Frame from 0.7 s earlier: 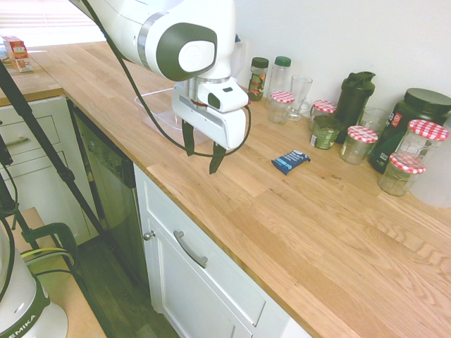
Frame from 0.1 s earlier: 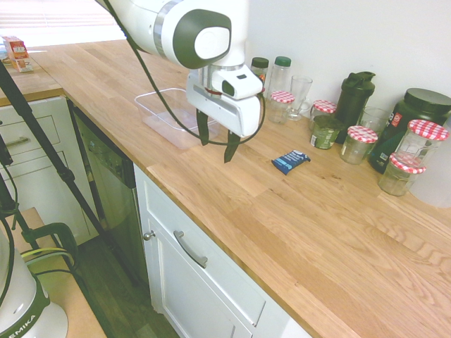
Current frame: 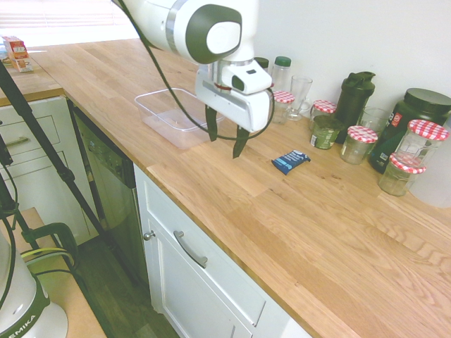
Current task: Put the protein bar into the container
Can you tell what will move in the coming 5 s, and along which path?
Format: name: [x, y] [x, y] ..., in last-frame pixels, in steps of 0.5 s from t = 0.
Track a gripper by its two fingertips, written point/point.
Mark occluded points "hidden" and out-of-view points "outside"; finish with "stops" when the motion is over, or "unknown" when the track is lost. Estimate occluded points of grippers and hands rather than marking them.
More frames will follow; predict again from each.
blue wrapped protein bar: [290, 162] [290, 162] [290, 162] [290, 162] [290, 162] [290, 162] [291, 162] [285, 151] [250, 118] [224, 105] [202, 101]
gripper: [236, 156]/[215, 140] [274, 149]/[252, 136] [292, 161]/[271, 147] [293, 168]/[272, 155] [297, 169]/[275, 155] [296, 170]/[275, 157] [293, 168]/[279, 159] [285, 157]/[275, 152] [247, 118]/[236, 114] [214, 105]/[204, 104] [203, 103]/[194, 103]

